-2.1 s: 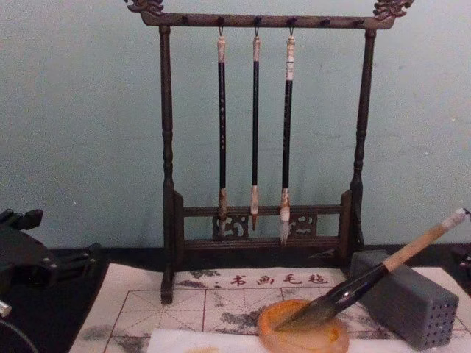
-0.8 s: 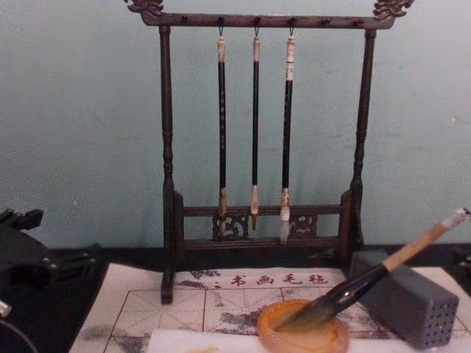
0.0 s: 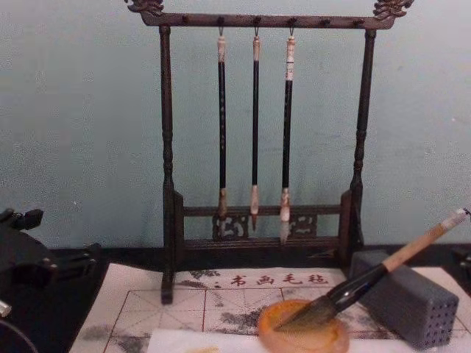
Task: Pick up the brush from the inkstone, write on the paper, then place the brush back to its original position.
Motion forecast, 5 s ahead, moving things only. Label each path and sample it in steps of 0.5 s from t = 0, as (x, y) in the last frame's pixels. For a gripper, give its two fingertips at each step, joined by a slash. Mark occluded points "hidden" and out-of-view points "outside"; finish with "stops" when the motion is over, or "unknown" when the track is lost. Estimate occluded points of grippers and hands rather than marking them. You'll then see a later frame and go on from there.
right gripper: (453, 252)/(470, 274) (453, 252)/(470, 274) (453, 252)/(470, 274) (450, 250)/(470, 270) (438, 242)/(467, 259) (422, 231)/(457, 246) (405, 220)/(448, 233) (396, 216)/(441, 228) (392, 216)/(436, 229) (388, 217)/(430, 230) (391, 223)/(421, 231)

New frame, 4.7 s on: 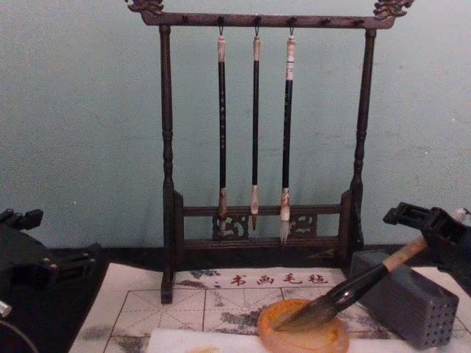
large calligraphy brush with wooden handle: (370, 275) (369, 273) (369, 271) (369, 262) (369, 253) (367, 227) (369, 218) (381, 212) (396, 206) (416, 214) (449, 229)
right gripper: (386, 217)/(428, 230) (394, 227)/(416, 232) (399, 230)/(410, 233) (394, 217)/(406, 220) (390, 203)/(401, 208) (379, 174)/(389, 178) (373, 164)/(383, 168) (383, 157)/(394, 163) (397, 151)/(408, 157) (419, 150)/(432, 156) (449, 163)/(459, 169)

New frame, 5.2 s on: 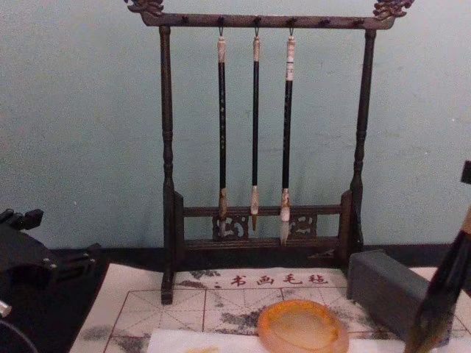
large calligraphy brush with wooden handle: (465, 237) (470, 246) (470, 246) (470, 249) (470, 254) hidden hidden hidden hidden hidden hidden

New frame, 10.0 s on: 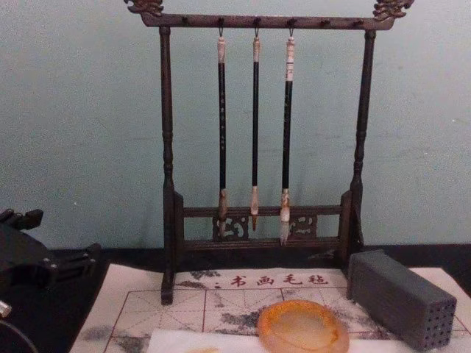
large calligraphy brush with wooden handle: hidden hidden (448, 218) (430, 221) (428, 224) (421, 217) (401, 214) (387, 227) (383, 241) (379, 251) (376, 258)
right gripper: outside outside outside (452, 143)/(467, 152) (453, 144)/(469, 153) (444, 145)/(459, 154) (423, 154)/(438, 161) (412, 175)/(425, 181) (408, 191)/(421, 197) (404, 202)/(417, 207) (401, 210)/(414, 215)

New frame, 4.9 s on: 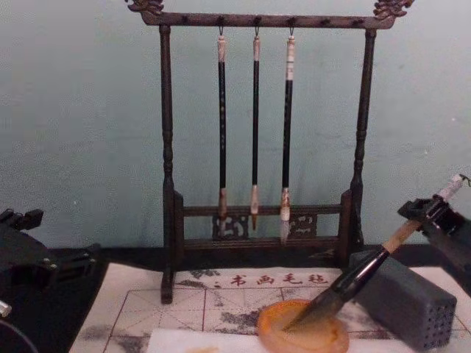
large calligraphy brush with wooden handle: (376, 258) (376, 260) (379, 267) (380, 270) stops
right gripper: (401, 210)/(414, 215) (399, 208)/(416, 216) (391, 198)/(426, 221) (388, 193)/(429, 222) (404, 202)/(448, 229) (423, 214)/(467, 234) (412, 254)/(460, 277) (406, 294)/(460, 321) (405, 302)/(460, 329) stops

